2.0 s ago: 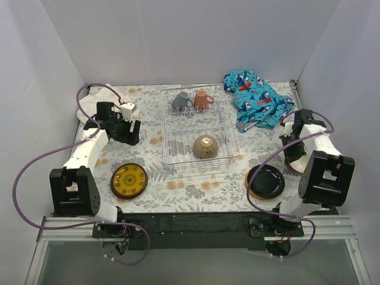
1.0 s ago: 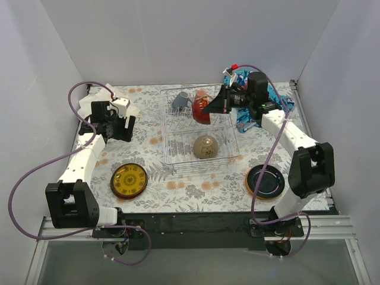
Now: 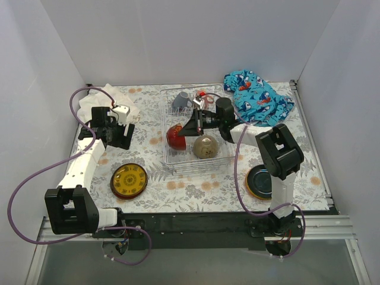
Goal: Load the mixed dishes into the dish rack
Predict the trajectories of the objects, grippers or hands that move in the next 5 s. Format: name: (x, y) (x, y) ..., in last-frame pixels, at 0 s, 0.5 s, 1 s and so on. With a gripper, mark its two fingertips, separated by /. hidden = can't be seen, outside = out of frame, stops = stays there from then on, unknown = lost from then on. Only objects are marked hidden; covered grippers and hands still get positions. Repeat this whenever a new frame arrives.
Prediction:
red bowl: (176, 137) (177, 144) (185, 145) (189, 147) (193, 149) (193, 150) (194, 154) stops
beige bowl: (205, 147) (205, 147) (208, 147) (212, 147) (219, 149) stops
yellow patterned plate: (129, 180) (129, 180) (129, 180) (129, 180) (129, 180) (129, 180) (129, 180) (129, 180) (130, 178) (131, 175) (132, 172)
robot's left gripper: (113, 139)/(130, 144) (114, 141)/(130, 146) (115, 141)/(131, 146) (118, 141)/(133, 145) (120, 142)/(136, 146) (120, 142)/(135, 146) (117, 151)/(134, 156) (118, 157)/(133, 162) (118, 161)/(125, 168) (125, 166)/(125, 167) (123, 158)/(124, 159)
robot's right gripper: (178, 134)/(178, 134) (179, 139)/(179, 139) (186, 140)/(188, 143) (196, 142)/(200, 146) (202, 131)/(207, 132) (194, 128)/(194, 128) (194, 140)/(194, 140) (194, 131)/(198, 129) (199, 128)/(203, 123) (199, 131)/(203, 127) (182, 131)/(184, 129)

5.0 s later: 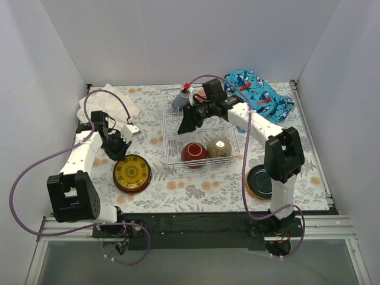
yellow patterned plate: (132, 172) (134, 173) (139, 168) (138, 161) (137, 164) (137, 158) (141, 147) (171, 96) (216, 100) (221, 104) (222, 109)
red floral plate: (132, 178) (133, 176) (139, 170) stops
robot's left gripper: (123, 158)/(124, 159) (127, 159)/(128, 161) (133, 154)/(134, 156) (131, 147)/(132, 148) (129, 149)/(130, 150) (129, 140)/(131, 142) (120, 126)/(131, 134) (109, 91)/(115, 92) (139, 115)/(140, 115) (137, 121)/(138, 121) (135, 126)/(138, 127)
robot's right gripper: (177, 133)/(179, 130) (158, 143)/(159, 141) (161, 147)/(163, 144) (155, 147)/(157, 143) (147, 147)/(148, 143) (143, 152)/(143, 150) (145, 147)/(145, 147) (180, 94)/(181, 93) (224, 102)/(226, 102) (231, 103)/(232, 103) (228, 108)/(229, 108)

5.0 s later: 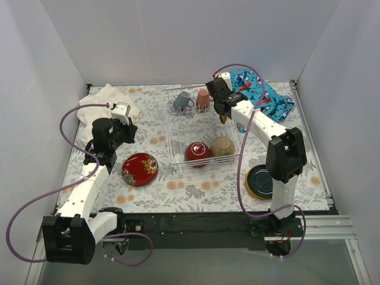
red floral plate: (140, 170) (140, 170) (140, 170) (140, 170) (140, 170) (143, 170) (138, 159) (143, 155) (150, 147) (167, 130) (208, 97)
robot's left gripper: (136, 126)/(138, 127) (134, 136)/(145, 140) (124, 145)/(132, 150) (123, 155)/(129, 158) (129, 160)/(133, 162) (132, 157)/(133, 158) (129, 146)/(130, 148) (136, 141)/(137, 143) (139, 134)/(140, 135) (115, 92)/(132, 96) (123, 107)/(136, 107)
robot's right gripper: (228, 108)/(229, 108) (221, 110)/(231, 108) (215, 111)/(228, 105) (205, 120)/(215, 111) (202, 123)/(211, 115) (191, 124)/(197, 117) (166, 140)/(168, 130) (154, 141)/(155, 131) (150, 140)/(150, 140) (183, 98)/(183, 98) (224, 88)/(224, 88)

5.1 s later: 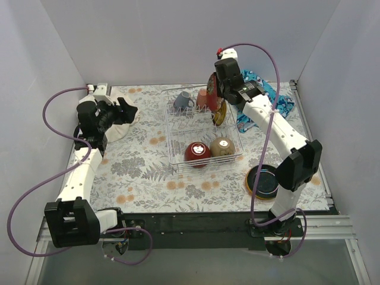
red floral plate: (214, 93) (213, 98) (213, 106) (214, 109) stops
robot's left gripper: (123, 107)/(136, 107) (123, 108)/(136, 109) (123, 111)/(136, 111) (123, 111)/(137, 111) (128, 110)/(141, 113) (145, 104)/(155, 108) (186, 88)/(187, 89) (188, 93)/(189, 93) (179, 96)/(181, 96) (177, 90)/(185, 93) (171, 90)/(183, 97)
robot's right gripper: (224, 88)/(224, 88) (227, 91)/(227, 91) (223, 99)/(223, 99) (216, 107)/(226, 103) (243, 114)/(261, 108) (245, 130)/(256, 124) (247, 133)/(252, 131) (254, 136)/(254, 136) (253, 136)/(253, 136) (253, 137)/(256, 136) (261, 161)/(265, 155)

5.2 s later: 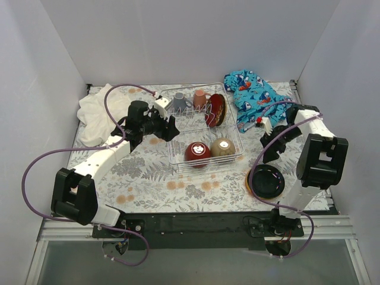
black plate: (265, 181) (265, 181) (266, 183) (267, 178) (262, 154) (239, 142) (224, 139) (227, 143) (219, 140) (213, 137) (214, 140)
robot's left gripper: (170, 125)/(179, 132) (170, 124)/(179, 131) (171, 122)/(180, 130) (174, 118)/(183, 126) (182, 121)/(189, 128) (204, 122)/(210, 129) (207, 121)/(214, 129) (198, 115)/(206, 122) (206, 125)/(209, 132) (208, 129)/(209, 131) (209, 131)/(209, 133)
robot's right gripper: (263, 162)/(266, 156) (268, 171)/(270, 165) (269, 170)/(269, 170) (273, 162)/(273, 162) (272, 136)/(272, 136) (241, 124)/(241, 124) (233, 123)/(233, 123) (235, 128)/(235, 128) (227, 125)/(227, 125) (221, 123)/(221, 123) (219, 135)/(219, 135)

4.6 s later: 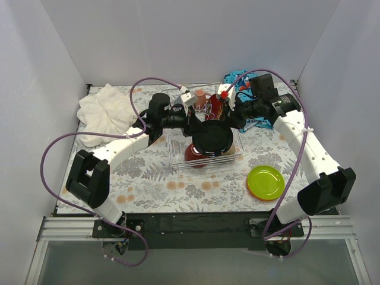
black plate: (213, 138) (214, 140) (212, 122) (211, 116) (211, 109) (211, 105) (211, 109) stops
robot's left gripper: (208, 130)/(209, 131) (209, 131)/(210, 133) (161, 91)/(169, 93) (150, 117)/(151, 117) (155, 120)/(157, 120) (154, 121)/(155, 121) (154, 121)/(155, 121) (160, 107)/(161, 107) (177, 89)/(178, 89) (197, 92)/(197, 92) (190, 95)/(191, 95)
robot's right gripper: (221, 125)/(221, 123) (219, 134)/(219, 134) (222, 111)/(222, 111) (217, 97)/(218, 97) (220, 98)/(220, 98) (219, 104)/(220, 104) (219, 107)/(219, 107) (215, 111)/(217, 110) (214, 109)/(223, 107) (215, 109)/(220, 107) (218, 115)/(224, 113)

